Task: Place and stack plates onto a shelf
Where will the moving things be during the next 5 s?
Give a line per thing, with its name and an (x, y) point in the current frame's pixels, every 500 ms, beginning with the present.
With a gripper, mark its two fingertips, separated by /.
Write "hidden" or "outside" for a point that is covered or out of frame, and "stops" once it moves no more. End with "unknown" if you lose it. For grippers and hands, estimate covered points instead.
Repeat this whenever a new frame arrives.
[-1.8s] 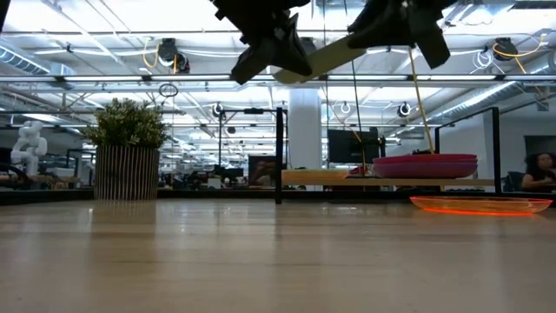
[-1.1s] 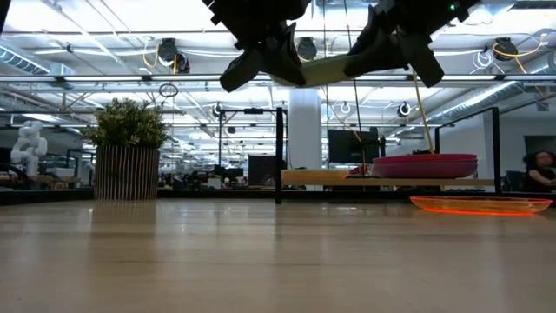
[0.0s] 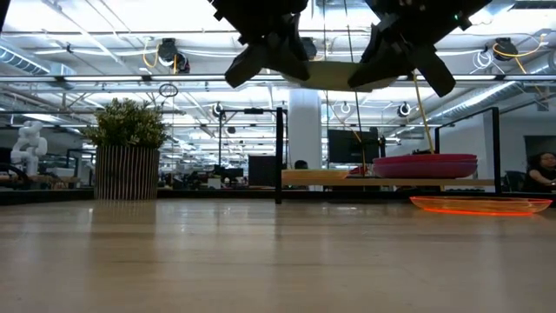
pale green plate: (337, 76) (350, 72) (371, 75) (384, 96) (399, 113) (416, 131) (425, 144) (424, 149) (425, 152) stops
robot's left gripper: (311, 69)/(309, 75) (321, 48)/(319, 68) (309, 31)/(317, 41) (264, 56)/(271, 60) (238, 76)/(246, 78) (226, 79)/(235, 75) (231, 75)/(239, 69) (233, 72)/(242, 65) stops
robot's right gripper: (357, 85)/(357, 85) (358, 80)/(358, 80) (382, 73)/(382, 73) (385, 92)/(385, 92) (397, 108)/(397, 108) (411, 129)/(411, 128) (419, 143)/(419, 143) (419, 145)/(419, 143) (418, 143)/(417, 138) (417, 132)/(417, 127) (418, 133)/(415, 130)

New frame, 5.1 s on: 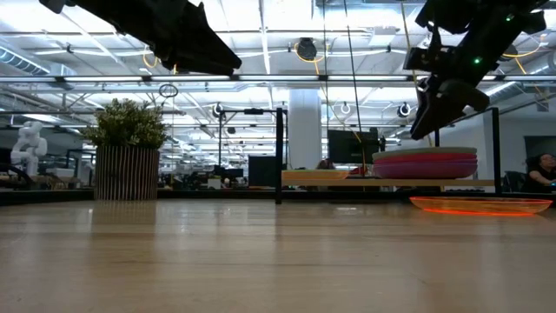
translucent orange plate: (480, 205) (480, 205) (480, 205) (480, 205) (480, 205) (477, 202) (461, 183) (445, 165) (412, 128) (374, 86) (359, 92)
robot's left gripper: (235, 72)/(242, 64) (236, 71)/(242, 62) (238, 67)/(245, 57) stops
robot's right gripper: (418, 132)/(415, 129) (444, 131)/(438, 131) (485, 124)/(473, 127) (523, 158)/(507, 157) (532, 190)/(516, 186) (523, 204)/(513, 200) (510, 195)/(510, 195) (483, 153)/(483, 153) (432, 89)/(432, 89) (401, 75)/(401, 75) (383, 86)/(383, 86)

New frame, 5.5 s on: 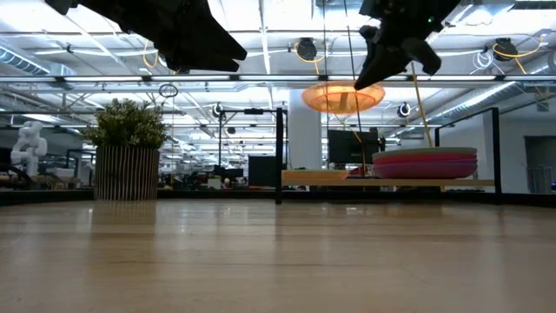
translucent orange plate: (343, 97) (332, 129) (321, 152) (317, 158) (316, 163) (316, 167) (315, 170) stops
robot's left gripper: (240, 67)/(247, 55) (240, 67)/(247, 56) (239, 71)/(245, 59) (239, 71)/(246, 59) (238, 71)/(246, 58) (238, 71)/(246, 58) (238, 71)/(246, 58) (238, 71)/(246, 58) (243, 62)/(250, 47) (249, 43)/(253, 34) (257, 42)/(257, 42)
robot's right gripper: (362, 88)/(362, 88) (347, 118)/(347, 118) (335, 148)/(335, 148) (326, 148)/(326, 148) (329, 153)/(329, 153) (328, 152)/(327, 151) (325, 150)/(323, 147) (330, 138)/(329, 134) (344, 87)/(344, 87) (368, 71)/(368, 71) (384, 77)/(384, 77)

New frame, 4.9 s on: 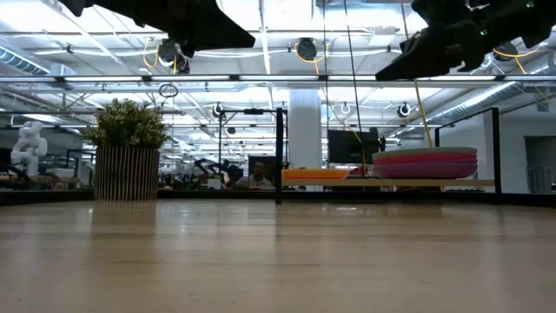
robot's left gripper: (255, 41)/(255, 41) (260, 52)/(260, 52) (236, 75)/(236, 75) (194, 72)/(194, 72) (172, 77)/(172, 77) (162, 79)/(162, 79) (159, 75)/(159, 75) (158, 73)/(158, 73) (155, 71)/(155, 71) (144, 67)/(144, 67) (136, 72)/(136, 72)
robot's right gripper: (381, 76)/(381, 76) (399, 85)/(399, 85) (412, 92)/(412, 92) (418, 92)/(418, 92) (421, 86)/(421, 86) (428, 81)/(428, 81) (430, 89)/(430, 89) (437, 87)/(437, 87) stops

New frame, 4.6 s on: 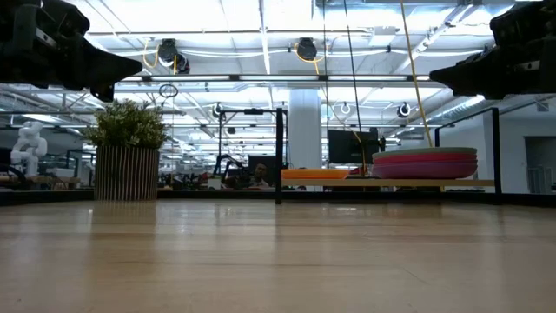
robot's left gripper: (142, 67)/(142, 67) (133, 75)/(133, 75) (133, 73)/(132, 73) (130, 73)/(130, 73) (131, 68)/(130, 67) stops

